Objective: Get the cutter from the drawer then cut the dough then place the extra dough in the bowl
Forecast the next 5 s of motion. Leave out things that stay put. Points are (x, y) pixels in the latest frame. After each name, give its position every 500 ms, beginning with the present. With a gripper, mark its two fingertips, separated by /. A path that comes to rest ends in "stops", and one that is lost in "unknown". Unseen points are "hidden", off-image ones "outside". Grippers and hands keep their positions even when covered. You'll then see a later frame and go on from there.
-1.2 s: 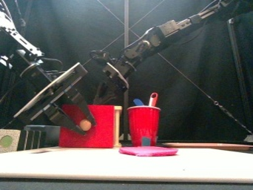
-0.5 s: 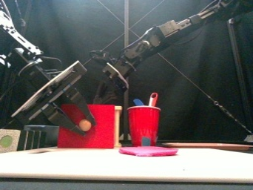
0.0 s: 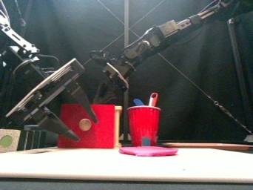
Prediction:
red drawer with wooden knob: (87, 126) (85, 126) (85, 126) (85, 126) (85, 126) (85, 126) (85, 126) (85, 126) (86, 118) (86, 110) (85, 111)
wooden drawer box: (94, 127) (93, 127) (93, 127) (93, 127) (93, 127) (93, 127) (93, 127) (93, 127) (93, 124) (94, 121) (93, 121)
left gripper: (96, 123)/(79, 140) (78, 93)/(66, 110) (69, 49)/(67, 67) (75, 43)/(77, 56) (70, 51)/(72, 60) (63, 49)/(66, 58) (59, 52)/(63, 60) (57, 51)/(62, 60) (56, 53)/(61, 62) (56, 56)/(61, 64) (55, 57)/(60, 65)
right gripper: (93, 106)/(97, 108) (93, 106)/(97, 108) (96, 106)/(99, 107) (96, 99)/(100, 102) (90, 92)/(95, 96) (86, 107)/(93, 108) (86, 113)/(94, 114) (88, 121)/(95, 121) (88, 108)/(94, 109) (87, 95)/(93, 96) (85, 91)/(90, 92)

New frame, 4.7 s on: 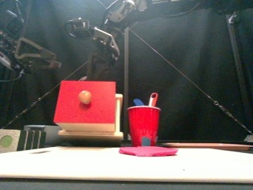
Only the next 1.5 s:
red drawer with wooden knob: (87, 106) (84, 115) (82, 120) (82, 120)
wooden drawer box: (94, 119) (92, 122) stops
metal dough cutter: (87, 92) (83, 96) (81, 93) (80, 86)
right gripper: (87, 89)/(93, 91) (83, 92)/(88, 93) (81, 89)/(85, 90) (80, 82)/(84, 84)

